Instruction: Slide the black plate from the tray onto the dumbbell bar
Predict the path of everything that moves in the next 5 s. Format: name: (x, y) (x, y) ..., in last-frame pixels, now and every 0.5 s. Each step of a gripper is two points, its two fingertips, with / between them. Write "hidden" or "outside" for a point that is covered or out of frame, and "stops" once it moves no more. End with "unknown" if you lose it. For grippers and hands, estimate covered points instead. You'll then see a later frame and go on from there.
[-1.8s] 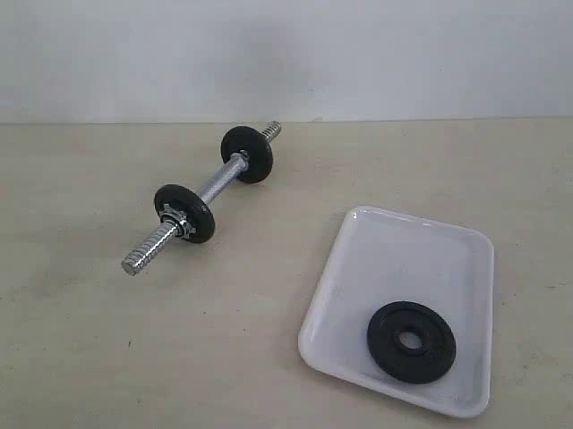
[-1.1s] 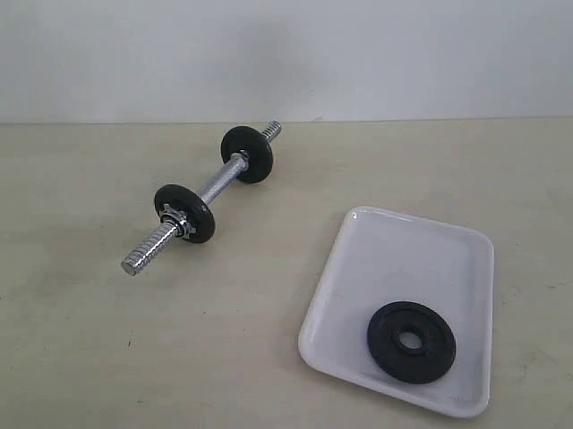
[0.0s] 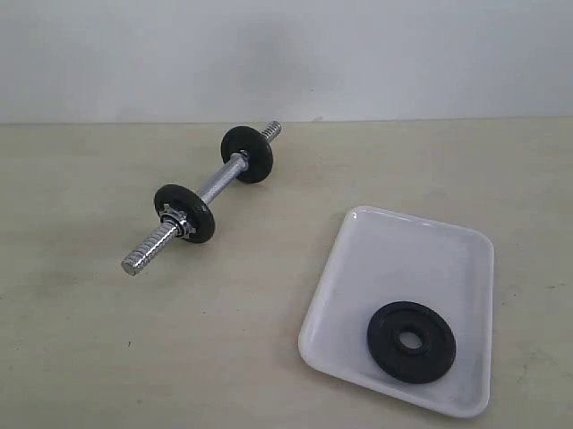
robot's right gripper: outside outside outside outside outside outside outside outside outside outside (490, 82)/(492, 80)

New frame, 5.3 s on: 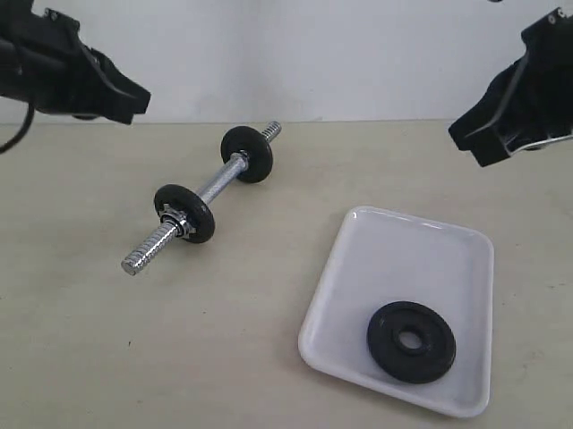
robot's left gripper: (147, 105)/(150, 107) (152, 114)/(155, 116) (196, 123)/(199, 125) (214, 134)/(216, 136) (216, 151)/(232, 161) (214, 161)/(242, 172) (227, 182)/(255, 198) (225, 179)/(254, 194) (228, 191)/(251, 203) (233, 192)/(246, 199) (244, 191)/(256, 197)
robot's right gripper: (458, 135)/(460, 134) (468, 203)/(470, 202) (457, 197)/(459, 196) (456, 195)/(458, 193) (455, 190)/(457, 189) stops

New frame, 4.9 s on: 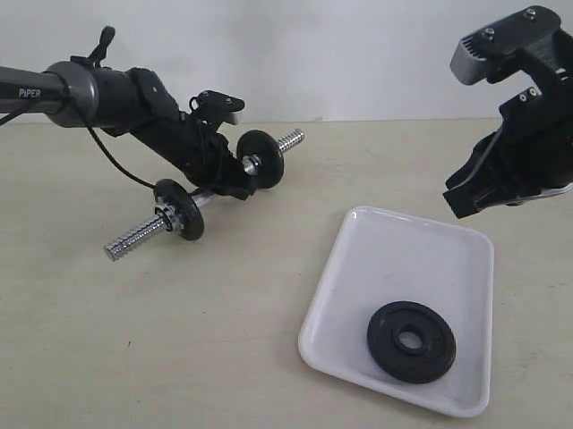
dumbbell with black plates: (212, 189) (221, 197) (213, 207) (201, 206) (190, 204) (190, 234) (184, 258) (183, 248) (180, 255) stops
robot's left gripper: (239, 191)/(251, 198) (251, 193)/(262, 200) (235, 208)/(246, 216) (230, 190)/(243, 198) (216, 188)/(229, 197) (217, 205)/(231, 214) (216, 237)/(230, 247) (211, 231)/(225, 241) stops
robot's right gripper: (454, 188)/(456, 187) (454, 186)/(456, 185) (453, 179)/(455, 178) (453, 179)/(455, 178) (455, 179)/(457, 178) (447, 201)/(449, 199) (442, 208)/(444, 206) (429, 264)/(430, 263) (401, 333)/(402, 333) (401, 330)/(401, 330) (390, 353)/(422, 318)

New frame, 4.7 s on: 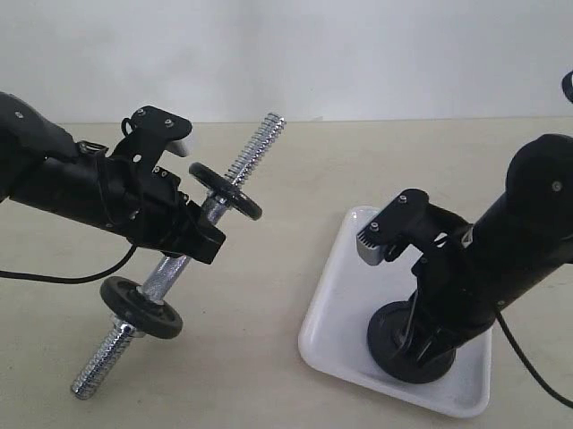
robot's right gripper: (409, 340)/(409, 340) (390, 358)/(428, 318) (383, 346)/(427, 303) (378, 352)/(437, 301) (388, 366)/(450, 319) (382, 356)/(446, 311) (380, 368)/(443, 325) (375, 361)/(439, 320) (370, 354)/(435, 314) (371, 367)/(434, 328) (372, 369)/(435, 329)

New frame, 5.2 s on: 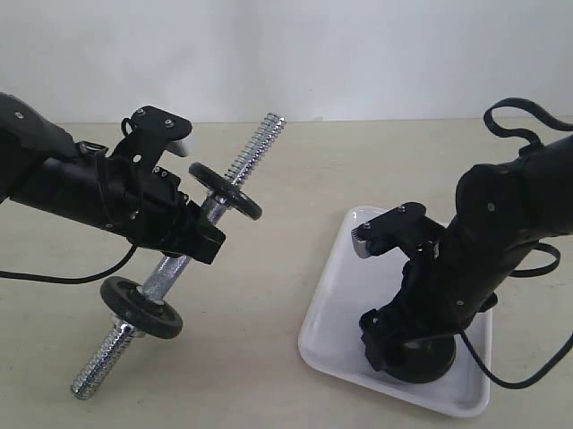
dumbbell with black plates: (180, 255) (180, 255) (180, 255) (180, 255) (180, 255) (180, 255) (180, 255) (181, 256) (181, 258) (180, 268) (180, 274)
black weight plate: (412, 342) (413, 341) (406, 333) (400, 324) (400, 325) (405, 327) (396, 304) (384, 245) (406, 184) (402, 153) (389, 128)
robot's left gripper: (209, 230)/(224, 241) (209, 230)/(224, 241) (209, 230)/(224, 241) (210, 231)/(224, 242) (210, 231)/(224, 242) (210, 231)/(224, 242) (210, 231)/(224, 242) (210, 232)/(224, 243) (211, 236)/(225, 248) (214, 251)/(227, 264) (215, 254)/(227, 267)
robot's right gripper: (372, 370)/(435, 329) (376, 369)/(435, 332) (378, 372)/(435, 333) (363, 347)/(419, 310) (360, 341)/(415, 304) (368, 349)/(423, 309) (360, 329)/(415, 290) (342, 274)/(395, 237) (371, 184)/(421, 178) (364, 151)/(409, 154) (363, 120)/(398, 143)

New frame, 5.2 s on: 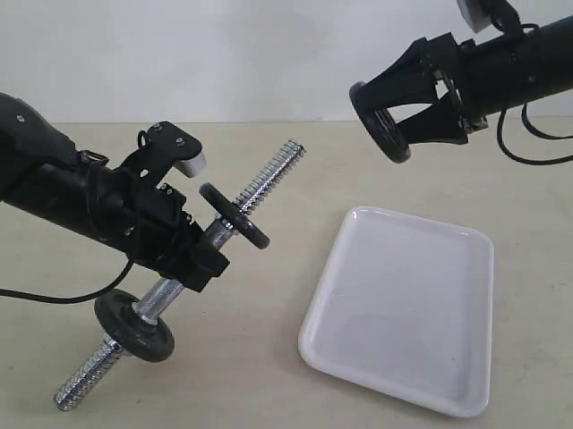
dumbbell with black plates: (180, 274) (180, 275) (181, 276) (181, 276) (180, 275) (177, 265) (177, 265) (172, 258) (166, 244) (163, 234) (162, 232)
black weight plate: (380, 122) (374, 113) (371, 105) (330, 108) (324, 115) (311, 127) stops
robot's left gripper: (215, 254)/(227, 267) (216, 255)/(228, 268) (216, 256)/(228, 270) (216, 256)/(228, 270) (217, 255)/(228, 269) (211, 242)/(223, 255) (211, 242)/(223, 255) (206, 240)/(217, 256) (199, 226)/(209, 242) (191, 217)/(200, 234) (190, 213)/(199, 231)
robot's right gripper: (354, 109)/(386, 139) (350, 85)/(381, 117) (347, 85)/(377, 123) (300, 81)/(329, 126) (301, 88)/(331, 135) (287, 103)/(321, 151) stops

